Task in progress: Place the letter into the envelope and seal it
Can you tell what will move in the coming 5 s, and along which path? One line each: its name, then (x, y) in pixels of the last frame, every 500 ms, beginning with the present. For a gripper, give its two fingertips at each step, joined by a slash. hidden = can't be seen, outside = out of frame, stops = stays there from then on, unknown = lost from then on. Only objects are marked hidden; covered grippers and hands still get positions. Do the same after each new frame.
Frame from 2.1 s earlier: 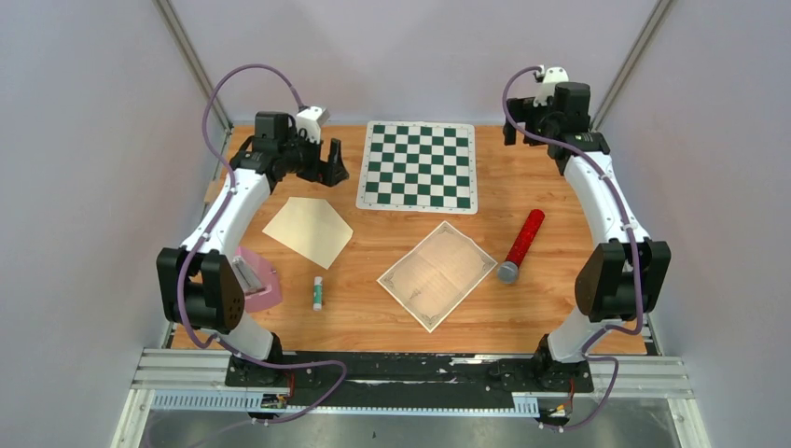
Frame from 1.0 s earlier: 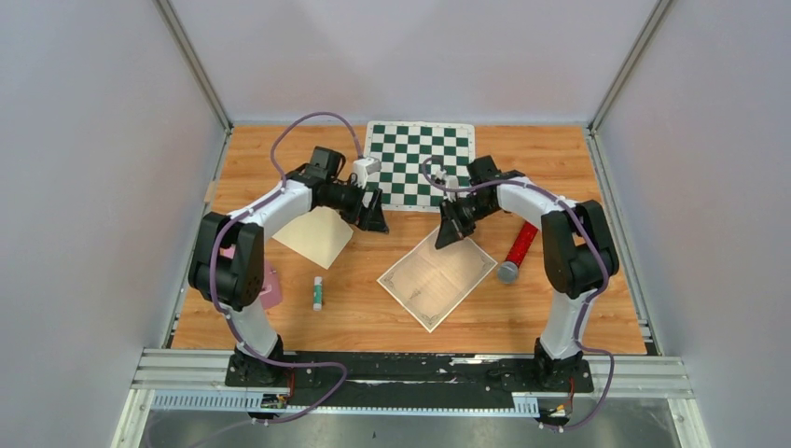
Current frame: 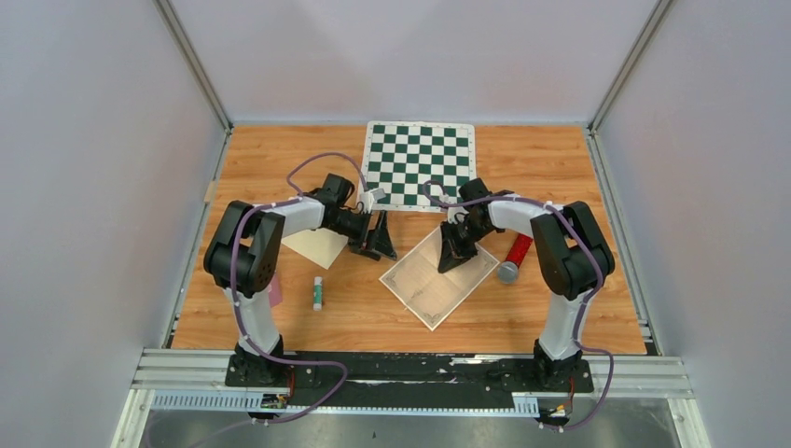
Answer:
tan paper letter: (438, 276) (438, 274) (435, 270) (423, 248) (414, 227) (421, 218) (426, 206) (422, 194) (420, 188) (422, 186) (426, 187)
robot's left gripper: (381, 259)/(396, 258) (391, 264)/(403, 262) (401, 277)/(401, 277) (385, 249)/(385, 249) (377, 224)/(377, 224) (381, 221)/(381, 221) (393, 204)/(393, 204) (402, 191)/(402, 191) (406, 187)/(406, 187) (408, 181)/(408, 181) (411, 178)/(411, 178)
robot's right gripper: (439, 271)/(440, 271) (438, 271)/(439, 271) (437, 265)/(438, 265) (460, 172)/(474, 170) (452, 189)/(461, 181) (448, 193)/(455, 185) (441, 195)/(448, 188) (426, 193)/(438, 183) (428, 183)/(439, 175) (434, 172)/(440, 169) (431, 167)/(436, 167)

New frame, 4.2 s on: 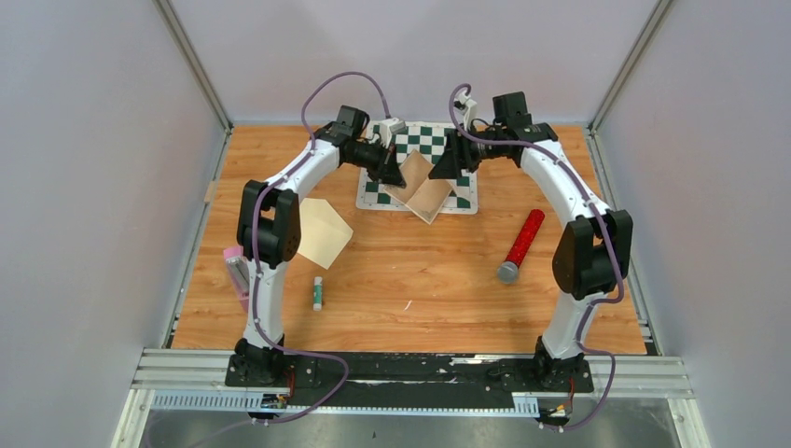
robot's left gripper: (406, 186)/(406, 186) (410, 178)/(410, 178) (412, 177)/(412, 177) (415, 183)/(415, 183) (414, 183)/(414, 184) (397, 174)/(403, 188) (400, 150)/(405, 171) (413, 153)/(414, 164) (413, 164)/(413, 164) stops
robot's right gripper: (430, 176)/(439, 169) (432, 173)/(437, 173) (435, 165)/(442, 159) (436, 172)/(443, 158) (428, 169)/(430, 164) (429, 171)/(429, 170) (424, 166)/(424, 165) (418, 168)/(418, 167) (418, 168)/(419, 166) (448, 154)/(452, 149) (450, 165)/(457, 161)

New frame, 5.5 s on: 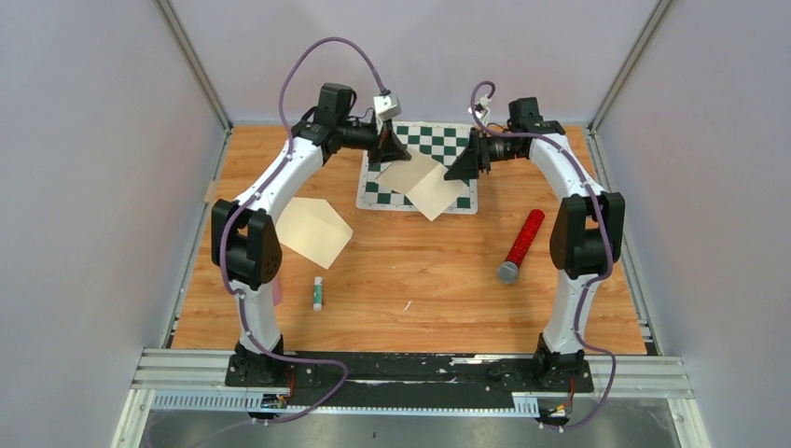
tan paper letter: (421, 183) (419, 172) (419, 172) (416, 169) (412, 172) (408, 171) (409, 169) stops
robot's left gripper: (410, 157)/(410, 157) (410, 146)/(410, 146) (411, 149)/(411, 149) (412, 145)/(415, 156) (390, 116)/(392, 120) (382, 128)/(383, 127) (403, 149)/(400, 152) (411, 149)/(408, 152) (410, 150)/(409, 151) stops
robot's right gripper: (444, 177)/(447, 172) (441, 176)/(442, 174) (437, 167)/(438, 167) (436, 166)/(437, 166) (435, 167)/(435, 167) (425, 167)/(425, 167) (425, 158)/(425, 158) (422, 155)/(422, 154) (421, 156)/(421, 155) (420, 156)/(421, 155) (455, 145)/(461, 135)

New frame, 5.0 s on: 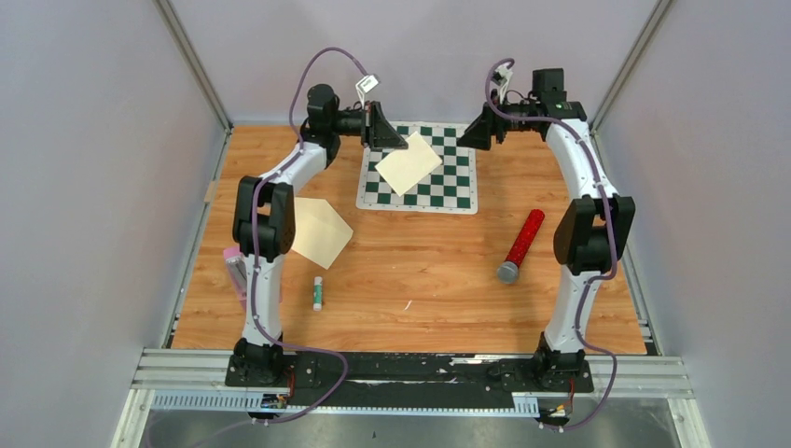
tan paper letter: (408, 163) (402, 147) (391, 168) (393, 171) (393, 173) (394, 177) stops
robot's left gripper: (409, 145)/(409, 145) (406, 131)/(406, 131) (400, 160)/(400, 160) (401, 164)/(401, 164) (401, 164)/(401, 164) (399, 165)/(399, 169) (391, 179)/(391, 181) (385, 177)/(385, 183) (384, 158)/(386, 171) (382, 177)/(382, 178) (371, 187)/(372, 188)
robot's right gripper: (455, 144)/(462, 133) (439, 139)/(443, 124) (411, 169)/(412, 154) (411, 164)/(411, 158) stops

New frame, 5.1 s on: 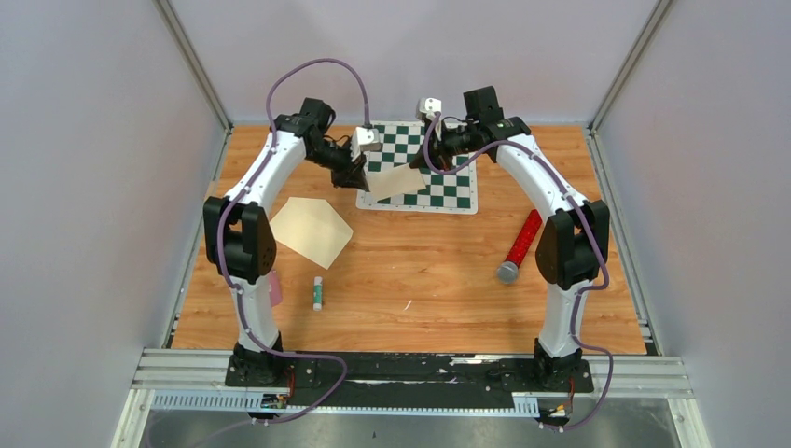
tan paper letter: (395, 182) (395, 181) (395, 176) (395, 174) (395, 174) (396, 167) (396, 159) (395, 154) (394, 154) (394, 155) (392, 139)
robot's left gripper: (367, 185)/(367, 188) (358, 162)/(360, 178) (393, 153)/(396, 166) (398, 161)/(399, 167) (400, 171)/(400, 171) (402, 155)/(402, 155) (403, 151)/(403, 151) (400, 144)/(400, 144) (399, 144)/(399, 144) (399, 144)/(399, 144) (386, 113)/(386, 113)
robot's right gripper: (411, 165)/(411, 164) (411, 165)/(411, 164) (410, 161)/(411, 160) (410, 160)/(410, 158) (409, 163)/(412, 149) (422, 155)/(425, 143) (418, 154)/(418, 151) (418, 154)/(418, 153) (419, 157)/(419, 156) (419, 159)/(421, 152) (429, 135)/(437, 133)

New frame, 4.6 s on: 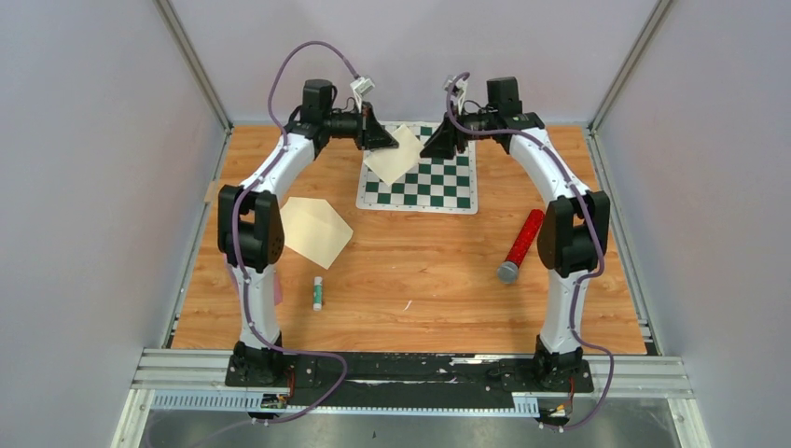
tan paper letter: (394, 155) (391, 133) (368, 122) (313, 134) (285, 148) (284, 154) (287, 155) (289, 157) (295, 150) (308, 144) (317, 151)
cream envelope: (309, 230) (309, 230) (309, 230) (309, 230) (309, 230) (309, 230) (309, 230) (309, 230) (347, 212) (386, 223) (389, 237)
robot's left gripper: (397, 143)/(397, 143) (386, 110)/(386, 110) (371, 113)/(371, 113) (305, 111)/(305, 111) (280, 146)/(280, 146) (280, 145)/(280, 145) (282, 145)/(282, 145) (282, 145)/(282, 145) (287, 139)/(287, 139) (306, 133)/(306, 133) (318, 137)/(318, 137)
robot's right gripper: (422, 154)/(426, 146) (426, 135)/(434, 134) (418, 157)/(426, 155) (377, 196)/(382, 190) (348, 212)/(355, 204) (338, 218)/(344, 213) (341, 220)/(343, 218) (338, 221)/(339, 220) (366, 207)/(367, 207) (417, 219)/(418, 219) (410, 223)/(426, 220)

